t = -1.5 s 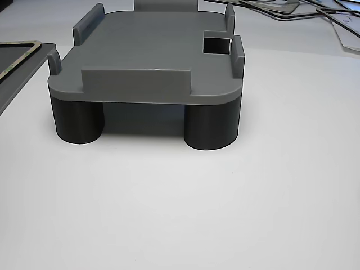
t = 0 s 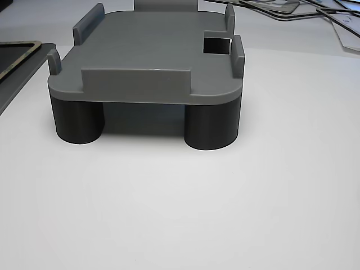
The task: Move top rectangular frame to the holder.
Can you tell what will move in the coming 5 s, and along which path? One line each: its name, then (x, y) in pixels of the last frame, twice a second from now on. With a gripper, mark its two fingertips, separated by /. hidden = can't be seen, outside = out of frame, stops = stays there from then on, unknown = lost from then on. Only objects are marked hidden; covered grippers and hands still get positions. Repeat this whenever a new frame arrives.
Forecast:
rectangular frame with adhesive backing: (7, 56) (7, 56) (7, 56) (7, 56) (7, 56) hidden hidden hidden hidden hidden (162, 5)

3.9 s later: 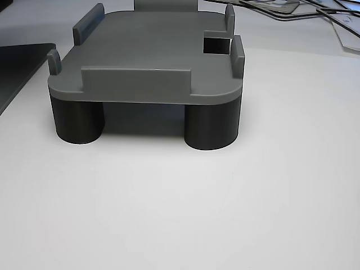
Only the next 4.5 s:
rectangular frame with adhesive backing: hidden hidden (162, 5) (160, 11) (157, 23) (155, 30) (154, 35) (154, 40) stops
black robot gripper: outside outside (73, 32)/(84, 29) (71, 38)/(83, 36) (68, 49)/(80, 46) outside outside outside outside outside

